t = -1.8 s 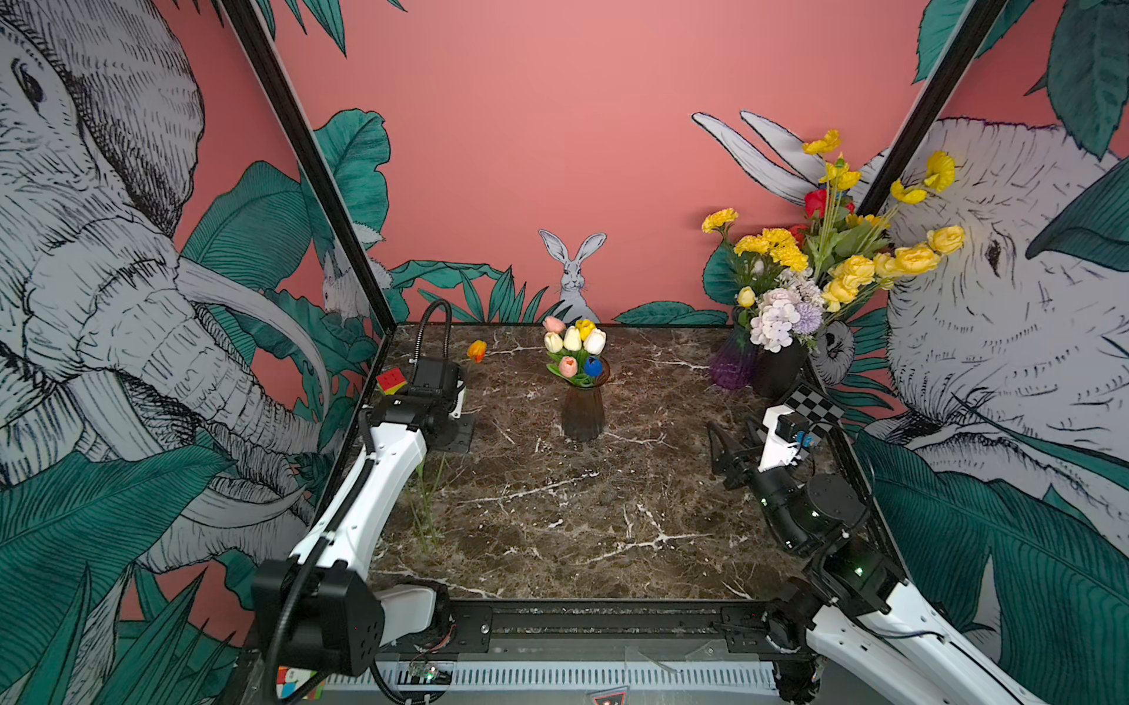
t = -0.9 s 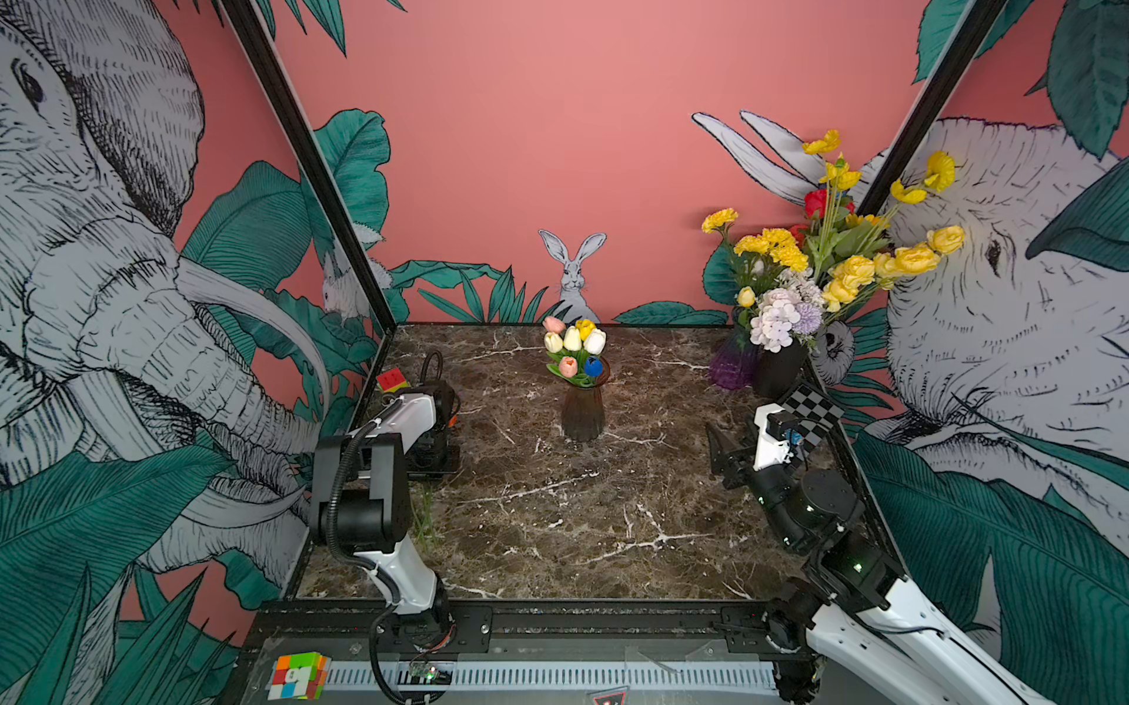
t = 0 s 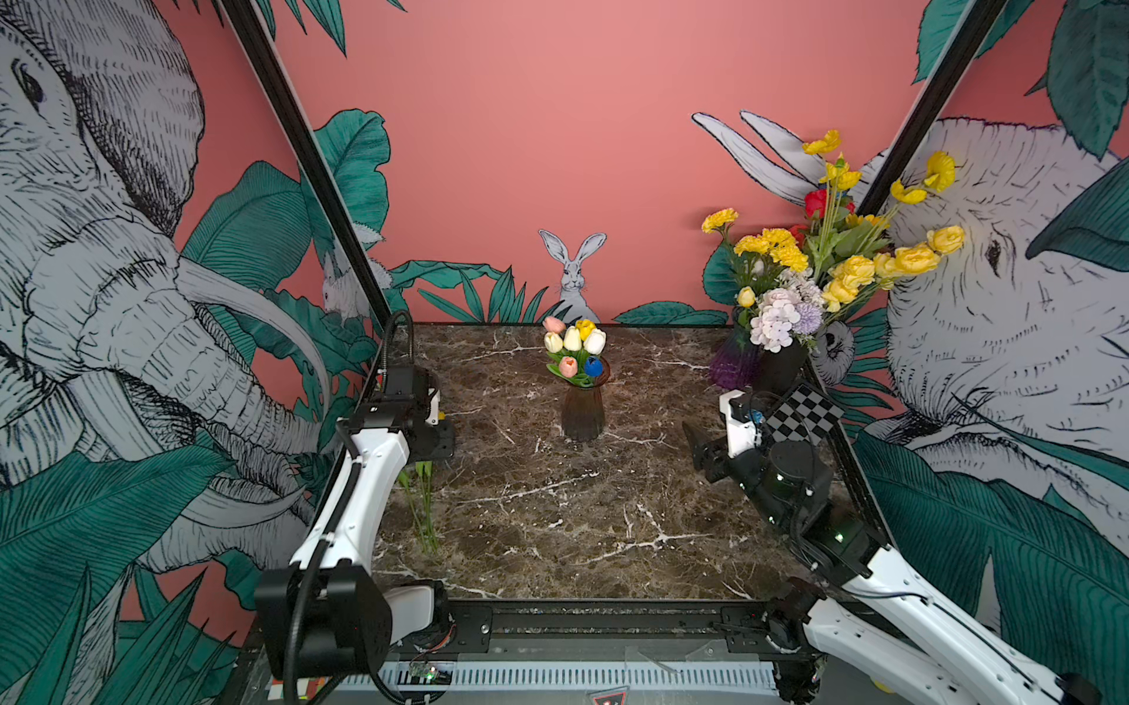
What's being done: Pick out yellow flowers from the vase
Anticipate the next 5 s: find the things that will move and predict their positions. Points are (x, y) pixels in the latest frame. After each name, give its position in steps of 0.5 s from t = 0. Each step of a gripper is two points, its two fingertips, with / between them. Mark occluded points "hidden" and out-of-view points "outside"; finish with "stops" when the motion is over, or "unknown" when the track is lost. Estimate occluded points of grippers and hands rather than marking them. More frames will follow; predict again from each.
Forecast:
robot's left gripper: (427, 449)/(450, 446) (438, 428)/(467, 427) stops
robot's right gripper: (684, 421)/(714, 410) (638, 381)/(661, 369) (612, 355)/(633, 345) (594, 348)/(614, 334) (580, 351)/(599, 336) (589, 339)/(609, 328) (606, 337)/(627, 330) (610, 335)/(626, 330) (606, 353)/(617, 348) (615, 356)/(627, 351) (600, 358)/(606, 355)

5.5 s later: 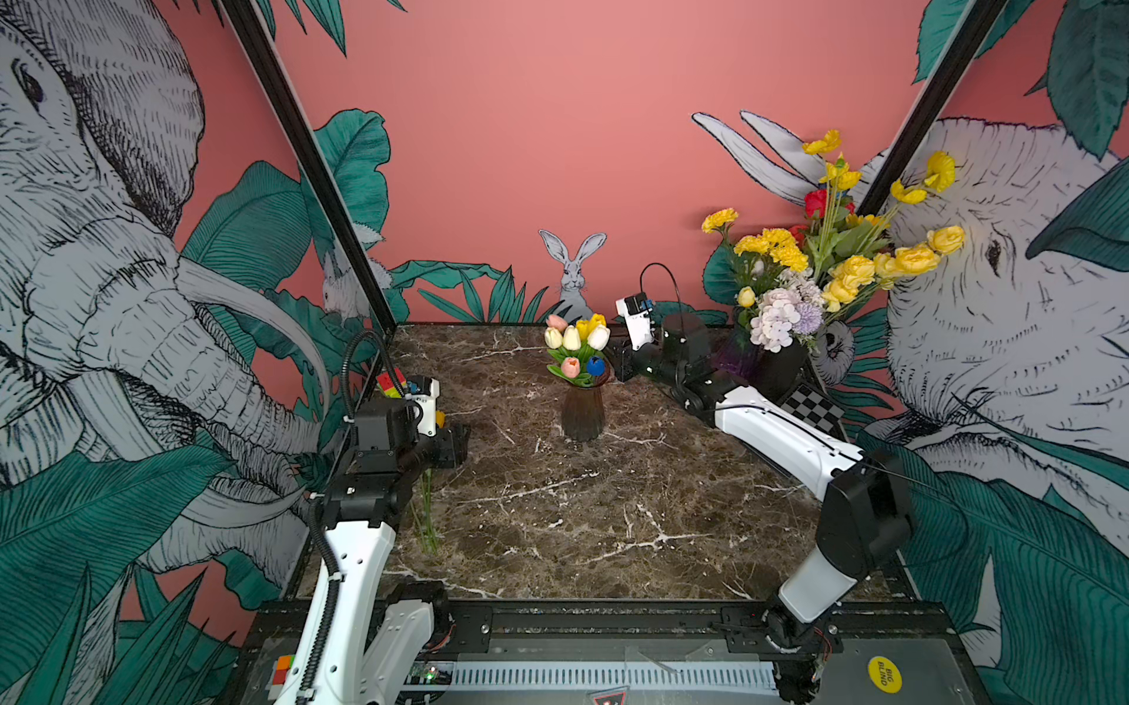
yellow tulip: (591, 365) (591, 365) (591, 365) (592, 364) (595, 362) (597, 360) (616, 340) (655, 322) (692, 357) (663, 405) (628, 442)
robot's left gripper: (439, 428)/(470, 427) (439, 428)/(471, 427) (439, 428)/(471, 427) (439, 428)/(471, 427) (439, 428)/(471, 427) (439, 428)/(472, 427) (439, 428)/(472, 427) (438, 427)/(472, 427) (459, 418)/(491, 421) (560, 431)/(584, 451) (606, 471)/(616, 484)
robot's right gripper: (597, 342)/(600, 340) (596, 342)/(599, 341) (595, 351)/(598, 349) (590, 342)/(593, 340) (591, 341)/(592, 340) (603, 332)/(603, 332) (629, 313)/(629, 313) (660, 298)/(660, 298) (720, 323)/(720, 323) (661, 407)/(661, 407) (641, 414)/(641, 414)

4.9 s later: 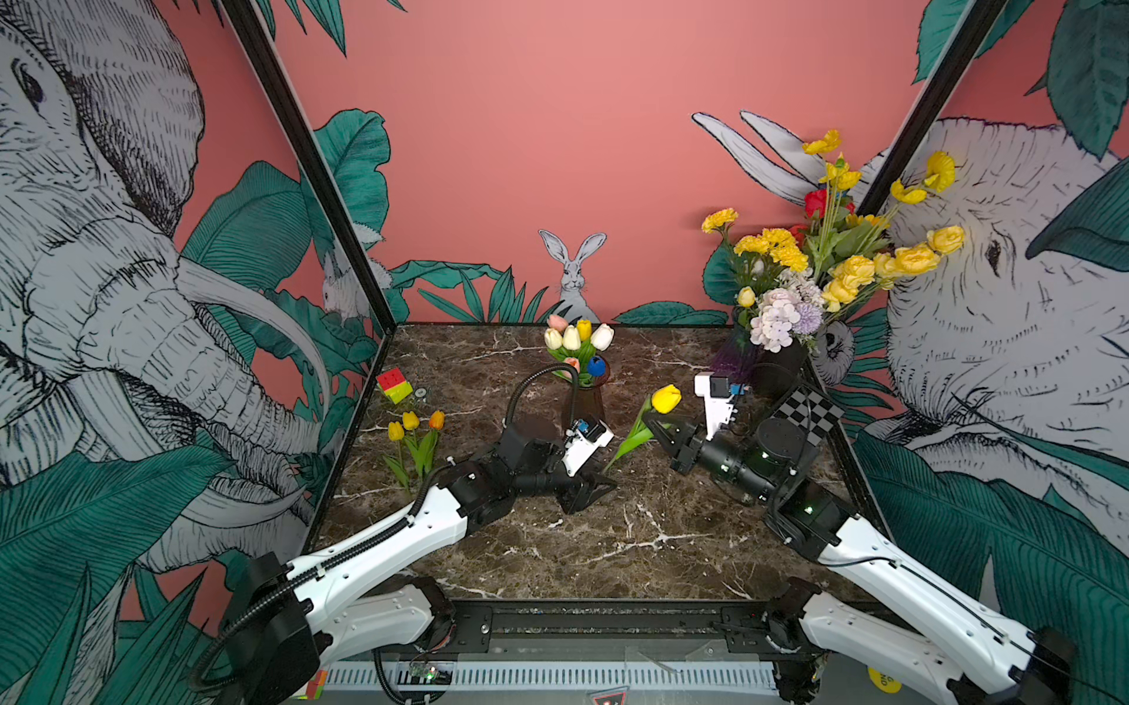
yellow tulip: (628, 442) (626, 442) (603, 412) (504, 382) (446, 407) (429, 457) (425, 475) stops
robot's left gripper: (604, 467)/(616, 483) (610, 477)/(610, 478) (588, 452)/(588, 452) (478, 411)/(478, 411) (442, 452)/(443, 452) (438, 484)/(438, 484) (432, 487)/(443, 485) (426, 440)/(450, 435) (433, 432)/(458, 429) stops
robot's right gripper: (643, 415)/(643, 415) (639, 415)/(639, 415) (656, 416)/(668, 405) (682, 419)/(702, 406) (685, 428)/(706, 415) (688, 434)/(712, 420) (676, 434)/(700, 419) (646, 390)/(667, 381) (612, 342)/(630, 334) (596, 341)/(613, 329) (586, 343)/(602, 330)

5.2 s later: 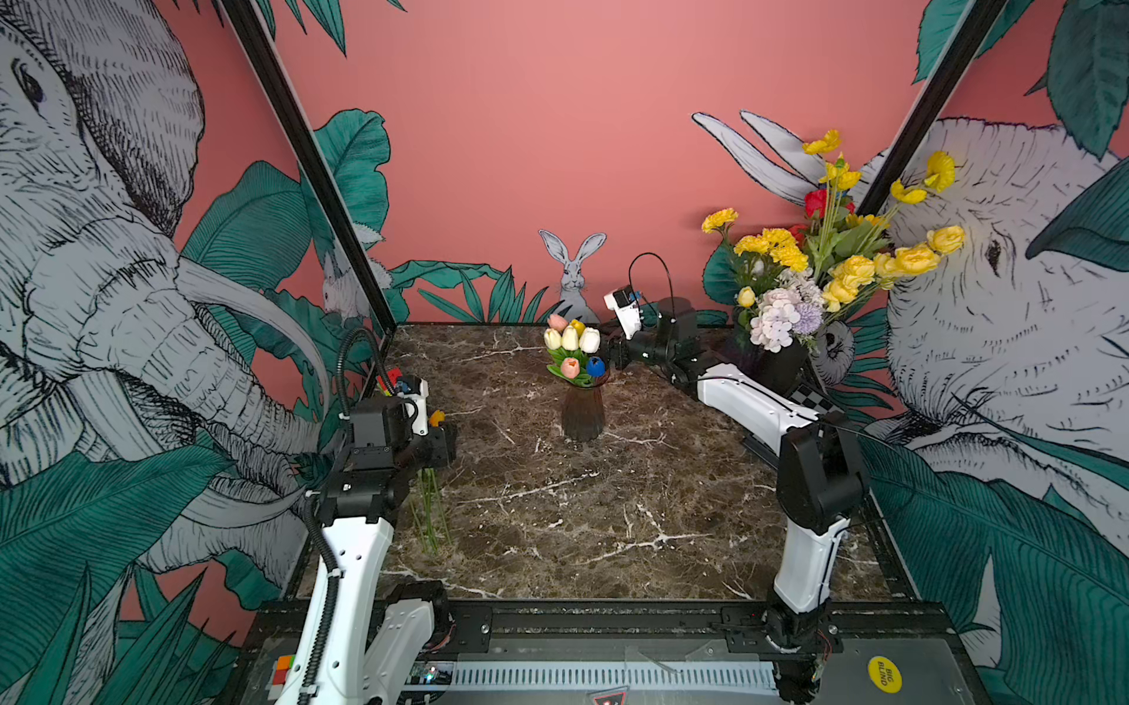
robot's right gripper: (578, 344)/(595, 330) (582, 338)/(603, 327) (603, 341)/(621, 334) (613, 339)/(630, 334) (612, 343)/(623, 340) (595, 356)/(604, 352) (593, 350)/(597, 348) (589, 350)/(592, 349) (584, 342)/(589, 340) (590, 342)/(591, 342) (598, 339)/(601, 338)

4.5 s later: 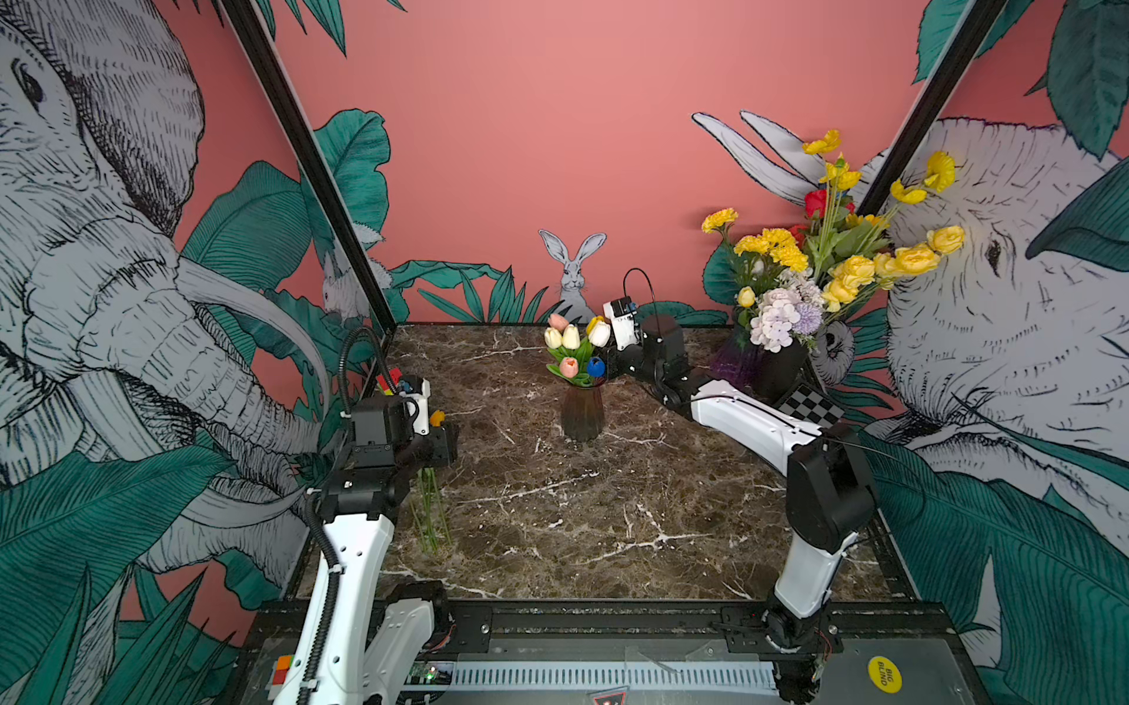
yellow tulip: (589, 365) (595, 361) (596, 361) (600, 363) (603, 367) (616, 352) (655, 341) (653, 377) (629, 418) (618, 424) (557, 425)
robot's left gripper: (428, 431)/(457, 428) (428, 431)/(458, 428) (428, 431)/(458, 428) (428, 431)/(459, 428) (429, 430)/(460, 427) (429, 430)/(460, 427) (441, 421)/(472, 421) (504, 410)/(532, 424) (591, 447)/(609, 468) (607, 463)/(607, 464) (563, 447)/(564, 447)
robot's right gripper: (590, 342)/(591, 342) (598, 339)/(601, 338) (601, 338)/(601, 338) (606, 345)/(606, 345) (612, 344)/(612, 344) (630, 327)/(630, 327) (669, 310)/(669, 310) (695, 333)/(696, 333) (637, 392)/(637, 392) (633, 395)/(633, 394) (658, 406)/(678, 389)

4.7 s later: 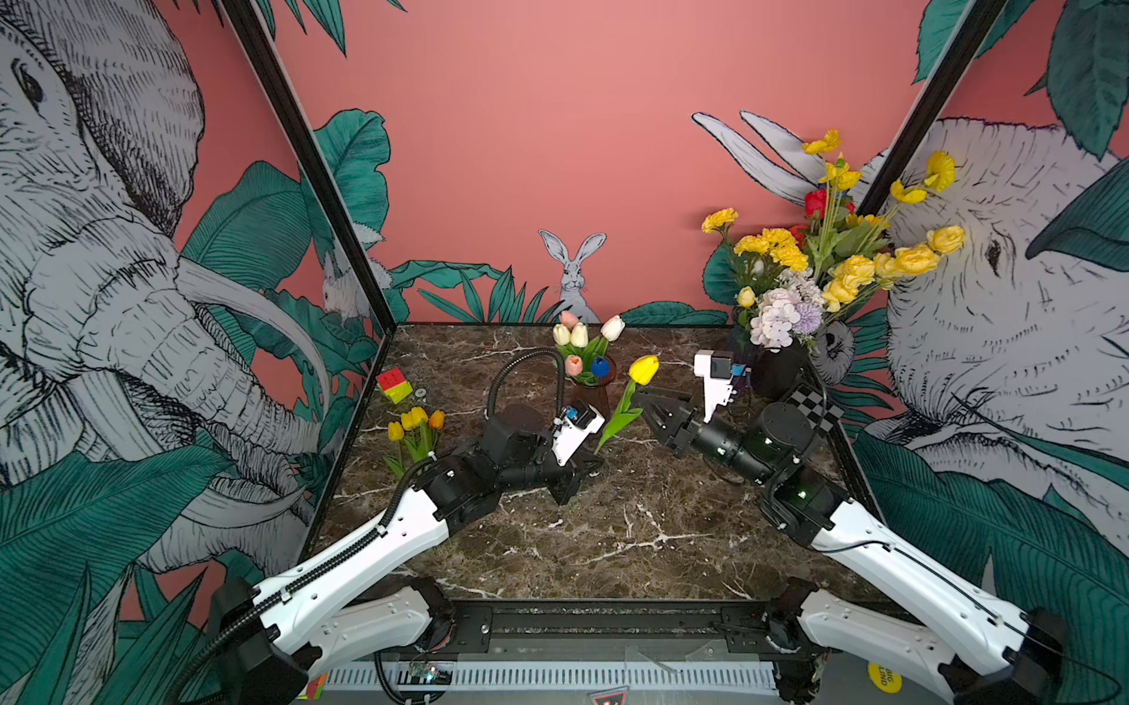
yellow tulip: (616, 421) (528, 426) (440, 431) (452, 476) (461, 482) stops
robot's left gripper: (603, 460)/(603, 461) (517, 430)/(518, 430) (446, 465)/(447, 465) (456, 499)/(457, 499) (447, 500)/(463, 493) (447, 447)/(476, 438) (526, 412)/(557, 419) (561, 398)/(591, 415) (578, 373)/(607, 395) (583, 370)/(609, 390) (588, 371)/(608, 387)
robot's right gripper: (632, 397)/(637, 391) (671, 411)/(696, 395) (681, 422)/(713, 407) (684, 425)/(720, 410) (687, 428)/(723, 412) (688, 427)/(724, 412) (696, 424)/(732, 411) (704, 421)/(745, 411) stops

